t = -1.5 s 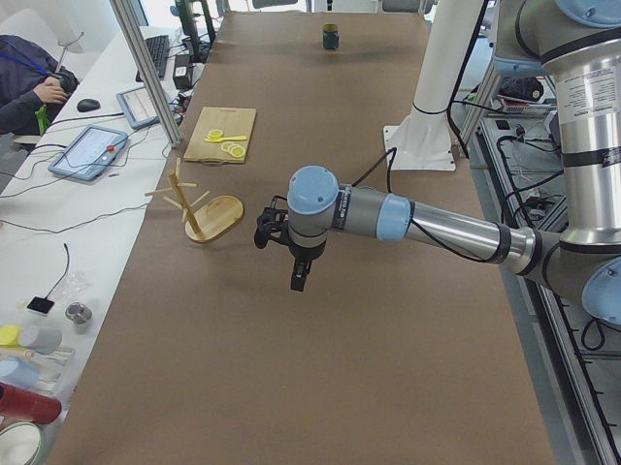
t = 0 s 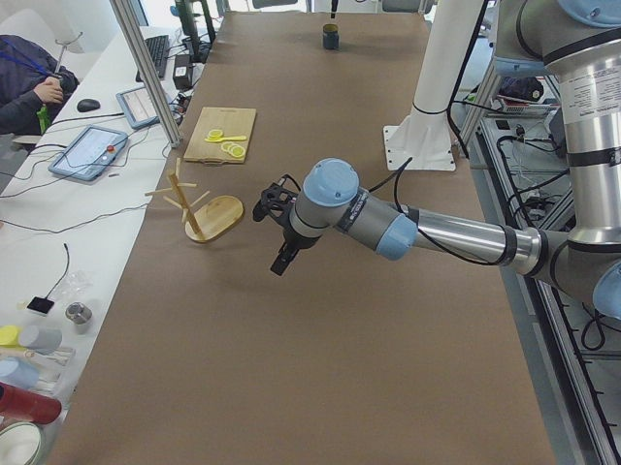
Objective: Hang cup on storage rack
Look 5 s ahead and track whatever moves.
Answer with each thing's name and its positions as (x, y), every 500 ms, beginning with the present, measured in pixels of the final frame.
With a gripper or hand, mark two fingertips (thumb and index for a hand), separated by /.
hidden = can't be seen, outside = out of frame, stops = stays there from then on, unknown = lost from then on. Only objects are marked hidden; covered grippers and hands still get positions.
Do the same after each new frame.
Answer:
dark teal cup with yellow interior: (331, 37) (331, 37) (331, 37) (330, 37) (329, 37) (320, 36) (306, 34) (294, 36) (290, 53) (287, 73) (285, 92)
hand on the left: (57, 82)/(62, 93) (51, 88)/(58, 100) (45, 94)/(54, 106) (41, 100)/(51, 112) (44, 104)/(53, 114) (45, 106)/(53, 115) stops
hand on the right: (47, 89)/(53, 93) (46, 93)/(53, 95) (46, 97)/(53, 98) (46, 100)/(53, 100) (46, 99)/(53, 101) (47, 99)/(53, 101) (47, 99)/(53, 103) (46, 102)/(53, 106) (47, 102)/(54, 106) stops
robot's right gripper: (332, 19)/(333, 12) (329, 23)/(330, 17) (328, 27)/(328, 22) (330, 30)/(329, 26) (328, 29)/(328, 28) (323, 28)/(323, 28) (309, 27)/(309, 26) (298, 28)/(299, 28) (290, 40)/(290, 40) (286, 63)/(287, 62) (294, 84)/(295, 84)

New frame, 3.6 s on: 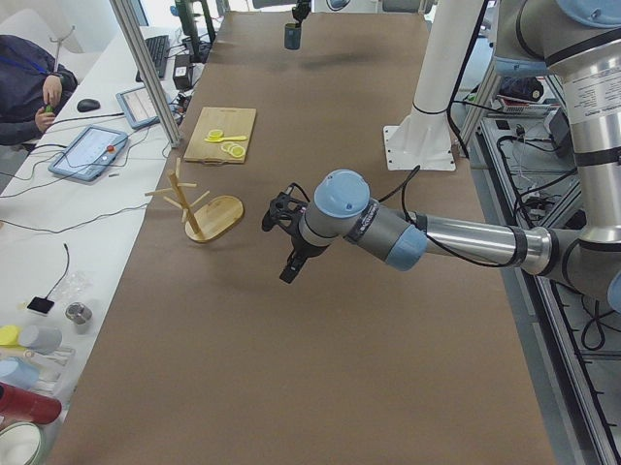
dark teal cup with yellow interior: (292, 37) (289, 56) (287, 76) (284, 95) (289, 119) (294, 142) (296, 144) (297, 145) (297, 145) hidden hidden
robot's left gripper: (285, 275)/(302, 246) (284, 274)/(301, 245) (284, 274)/(301, 245) (284, 275)/(301, 245) (287, 276)/(303, 246) (289, 280)/(305, 250) (289, 282)/(305, 252) (289, 283)/(305, 252) (286, 278)/(303, 249) (266, 240)/(289, 216) (262, 202)/(287, 184)
robot's right gripper: (297, 30)/(298, 30) (288, 43)/(289, 43) (287, 66)/(288, 66) (294, 87)/(295, 87) (297, 115)/(298, 115) (303, 133)/(304, 133) (303, 135)/(304, 135) (295, 135)/(308, 130) (276, 112)/(294, 106) (270, 79)/(284, 70) (269, 51)/(278, 41)

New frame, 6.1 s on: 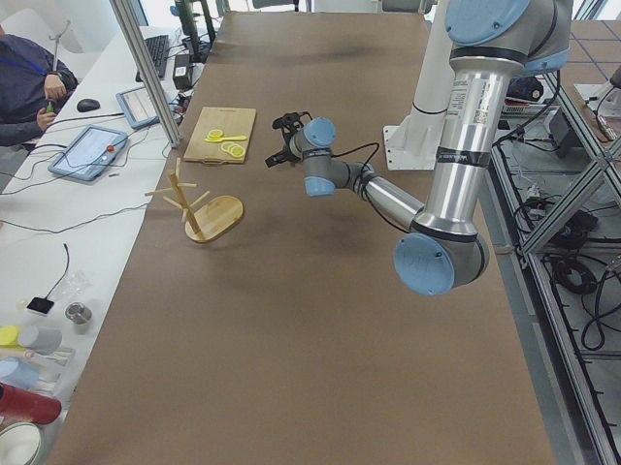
robot's left gripper: (270, 164)/(292, 155) (266, 165)/(286, 158) (272, 165)/(291, 157) (286, 169)/(301, 158) (294, 167)/(305, 154) (289, 163)/(299, 152) (283, 163)/(294, 153) (274, 163)/(285, 153) (262, 161)/(274, 154) (264, 162)/(277, 155) (270, 161)/(283, 155)

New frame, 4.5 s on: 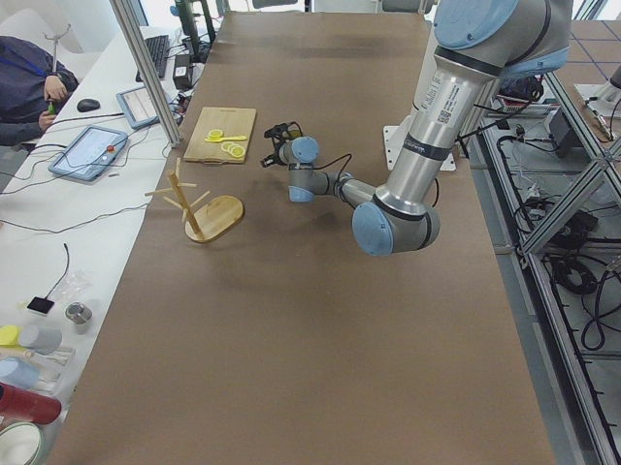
robot's left gripper: (264, 162)/(278, 155) (270, 161)/(284, 155) (274, 160)/(287, 154) (276, 159)/(287, 154) (277, 157)/(288, 152) (278, 155)/(288, 151) (278, 154)/(287, 150) (279, 153)/(288, 149) (281, 152)/(290, 148) stops

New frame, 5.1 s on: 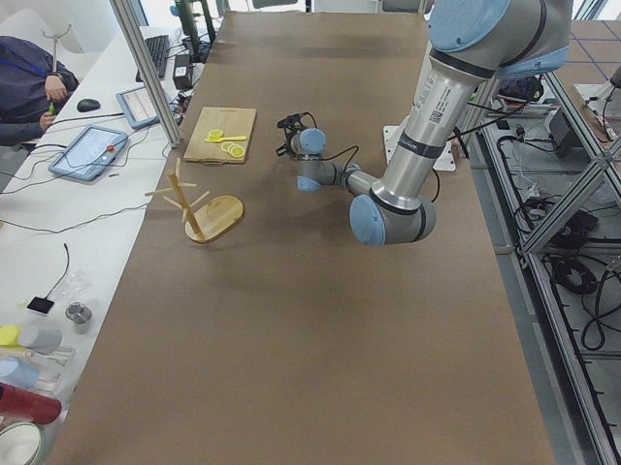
dark teal cup with yellow interior: (297, 140) (298, 140) (299, 140) (299, 140) (300, 140) (300, 139) (300, 139) (299, 136) (295, 126) (286, 114) (271, 102)
robot's left gripper: (282, 149)/(291, 145) (281, 151)/(293, 145) (281, 151)/(293, 145) (283, 152)/(293, 148) (286, 151)/(295, 147) (287, 150)/(294, 146) (288, 148)/(292, 146) (290, 146)/(291, 145) (285, 142)/(286, 141) (284, 131)/(285, 130) (280, 117)/(280, 116)

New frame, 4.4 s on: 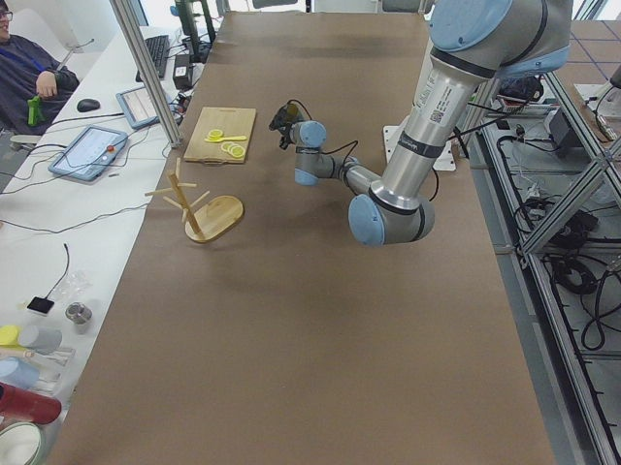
dark teal cup with yellow interior: (289, 116) (274, 105) (259, 93) (239, 94) (213, 106) (193, 119) (191, 128) (186, 138) (180, 148) (178, 156) (178, 162)
robot's left gripper: (284, 134)/(284, 133) (282, 120)/(282, 119) (270, 107)/(270, 106) (246, 105)/(246, 104) (221, 117)/(221, 117) (211, 128)/(210, 127) (210, 136)/(209, 136) (206, 148)/(205, 148) (197, 156)/(196, 156) (196, 166)/(195, 165) (196, 171)/(195, 170)

